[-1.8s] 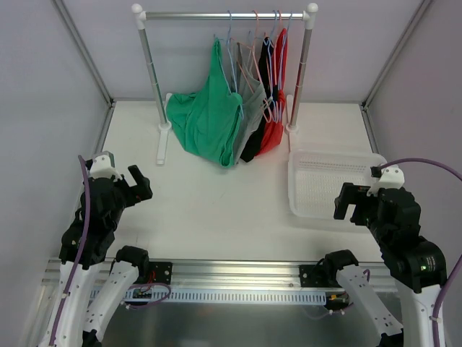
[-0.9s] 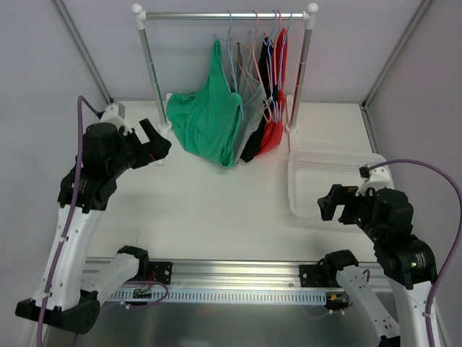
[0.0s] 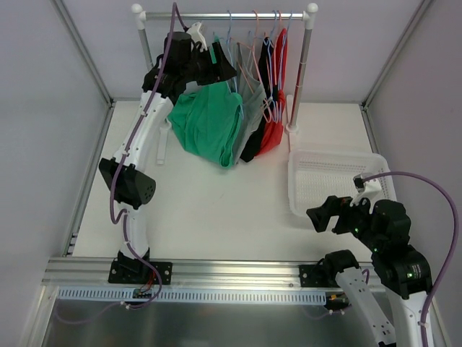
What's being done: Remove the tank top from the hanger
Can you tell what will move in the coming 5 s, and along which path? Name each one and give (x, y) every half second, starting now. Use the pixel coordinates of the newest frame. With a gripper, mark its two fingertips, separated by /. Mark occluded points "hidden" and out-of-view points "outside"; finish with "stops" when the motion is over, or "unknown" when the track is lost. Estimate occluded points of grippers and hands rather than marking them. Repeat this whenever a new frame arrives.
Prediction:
green tank top: (208, 118) (209, 117) (206, 117) (203, 120) (199, 134) (189, 168) (177, 190) (182, 198) (184, 199) (185, 195) (190, 188)
light blue wire hanger: (230, 64) (228, 63) (222, 63) (206, 85) (190, 130) (171, 174) (150, 177) (164, 187) (172, 192) (178, 192) (163, 156)
gray tank top: (247, 108) (247, 108) (246, 108) (245, 108) (243, 108) (240, 111) (241, 115) stops
robot's left gripper: (222, 76)/(237, 72) (238, 72)/(239, 71) (234, 71)/(234, 71) (222, 89)/(223, 89) (201, 144)/(202, 144) (177, 208)/(177, 209) (141, 230)/(141, 231) (172, 218)/(173, 219) (174, 222)/(174, 222) (178, 221)/(178, 222) (169, 205)/(169, 206)
robot's right gripper: (309, 210)/(333, 207) (307, 213)/(331, 209) (307, 214)/(331, 210) (305, 213)/(328, 209) (284, 200)/(298, 190) (230, 175)/(240, 158) (207, 160)/(216, 139) (199, 162)/(206, 136) (186, 146)/(190, 133) (204, 112)/(204, 112) (226, 101)/(226, 101)

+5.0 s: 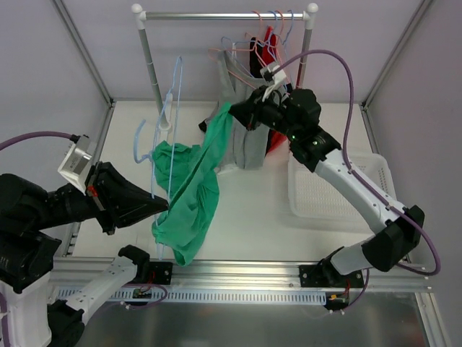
green tank top: (191, 188) (196, 194) (199, 198) (199, 198) (199, 198) (199, 198) (199, 198) (199, 198) (197, 197) (204, 190) (246, 145)
light blue wire hanger: (162, 153) (164, 99) (176, 92) (196, 131) (177, 73) (169, 61) (166, 62) (169, 63) stops
robot's left gripper: (169, 202)/(169, 202) (187, 89)/(188, 89) (184, 117)/(185, 117) (207, 147)/(207, 147) (188, 78)/(188, 78) (174, 64)/(174, 64) (171, 73)/(171, 71) (141, 91)/(144, 74) (129, 135)/(141, 122) (130, 174)/(149, 162) (125, 177)/(145, 165)
robot's right gripper: (228, 107)/(228, 107) (230, 194)/(230, 194) (206, 225)/(218, 213) (231, 198)/(252, 185) (239, 204)/(259, 191) (239, 207)/(259, 193) (231, 213)/(249, 197) (195, 196)/(212, 179) (195, 209)/(206, 199) (206, 187)/(206, 187) (256, 111)/(256, 111)

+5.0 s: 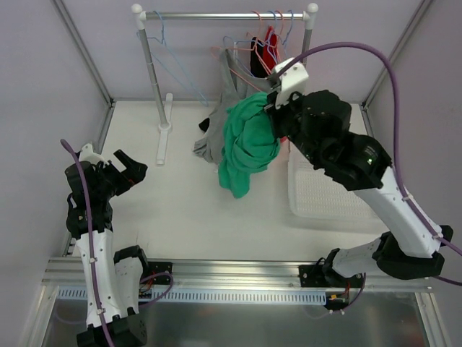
green tank top: (250, 141) (341, 161) (348, 177) (344, 189) (344, 192) stops
gray tank top: (238, 119) (239, 119) (240, 119) (240, 119) (240, 119) (240, 119) (240, 119) (238, 119) (230, 118) (223, 115) (216, 127)
pink wire hanger: (254, 69) (254, 69) (254, 69) (254, 69) (254, 69) (254, 69) (254, 69) (250, 66) (238, 66) (228, 63) (224, 102)
robot's left gripper: (124, 177)/(145, 165) (126, 177)/(147, 166) (129, 177)/(151, 167) (137, 168)/(158, 159) (176, 138)/(194, 136) (239, 91)/(259, 83) (250, 67)/(264, 59) (266, 66)/(270, 64) (259, 70)/(260, 70) (246, 68)/(246, 67) (243, 109)/(243, 109)
robot's right gripper: (269, 104)/(269, 104) (375, 120)/(375, 120) (367, 151)/(367, 151) (364, 175)/(370, 179) (361, 156)/(381, 176) (332, 159)/(348, 172) (325, 160)/(340, 170) (320, 162)/(336, 170) (319, 163)/(336, 170) (319, 163)/(336, 170) (304, 167)/(321, 166)

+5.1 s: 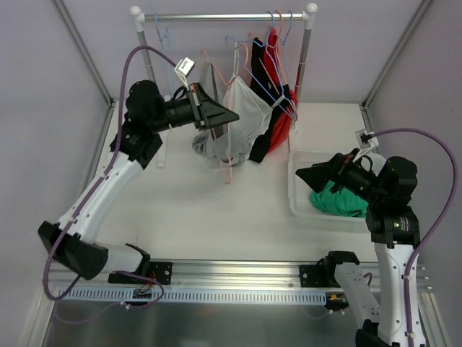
gray tank top: (214, 129) (207, 173) (204, 187) (202, 193) (202, 178) (203, 184) (210, 177) (211, 211) (220, 233) (223, 242) (223, 242)
pink wire hanger: (223, 108) (193, 171) (184, 187) (176, 198) (171, 195) (178, 186) (183, 177) (186, 146) (199, 109) (207, 106) (203, 86)
robot's left gripper: (238, 116)/(238, 115) (204, 189)/(204, 189) (186, 223)/(186, 223) (185, 224)/(185, 225) (178, 227)/(177, 227) (188, 209)/(188, 210) (190, 207)/(189, 207) (191, 161)/(191, 162) (226, 99)/(226, 99) (216, 120)/(216, 120) (211, 76)/(211, 75)
robot's right gripper: (298, 170)/(313, 165) (251, 184)/(257, 162) (182, 164)/(192, 145) (194, 130)/(194, 130) (210, 87)/(210, 87) (229, 86)/(229, 86) (221, 85)/(221, 85) (242, 161)/(242, 161) (272, 190)/(272, 190) (226, 212)/(243, 205) (229, 206)/(247, 199)

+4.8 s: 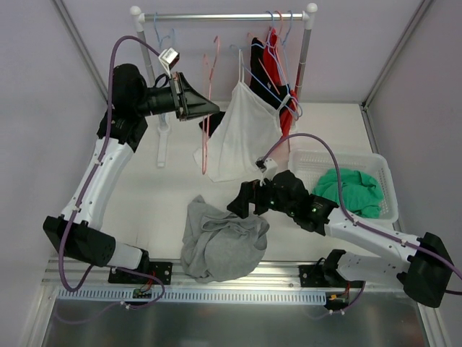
light blue wire hanger: (166, 64) (166, 64) (164, 60) (163, 58) (163, 58) (163, 57) (165, 51) (162, 53) (164, 61) (166, 63) (167, 64)
pink wire hanger: (208, 103) (196, 60) (191, 54) (189, 51) (188, 50) (188, 53) (192, 60) (189, 64) (187, 64) (189, 64) (192, 64)
robot's left gripper: (219, 107)/(219, 106) (206, 66)/(205, 66) (197, 57)/(197, 56) (197, 65)/(197, 65) (196, 60)/(196, 59) (196, 58)/(196, 57) (198, 69)/(196, 62) (197, 88)/(191, 65) (187, 94)/(188, 74) (171, 75)/(183, 63) (160, 77)/(180, 68)
robot's right gripper: (228, 206)/(246, 199) (231, 207)/(249, 199) (233, 208)/(251, 199) (232, 208)/(251, 200) (232, 209)/(251, 200) (233, 210)/(251, 201) (233, 210)/(251, 202) (233, 211)/(251, 202) (226, 212)/(243, 201) (223, 216)/(241, 204) (223, 215)/(241, 203)

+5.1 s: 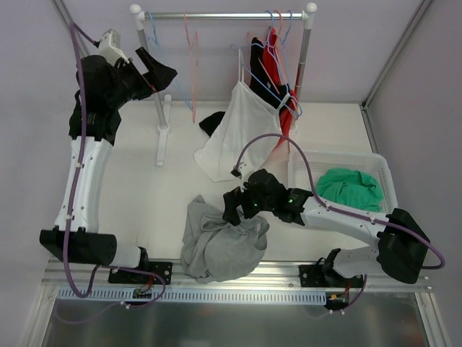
gray tank top: (223, 242) (223, 242) (225, 242) (262, 192) (313, 174) (320, 191) stops
robot's left gripper: (154, 79)/(175, 70) (126, 145)/(151, 140) (129, 188)/(155, 181) (128, 187)/(154, 180) (128, 187)/(154, 181) (129, 187)/(155, 181) (134, 180)/(159, 176) (180, 141)/(199, 141) (252, 96)/(271, 90) (275, 81)/(286, 76) (286, 77)/(289, 76)
robot's right gripper: (223, 217)/(241, 204) (209, 236)/(225, 218) (219, 235)/(219, 234) (255, 170)/(256, 169) (340, 144)/(342, 144) (306, 192)/(308, 193) (303, 170)/(320, 176) (315, 165)/(340, 172) (305, 186)/(326, 191) (301, 195)/(322, 197) (298, 201)/(319, 202)

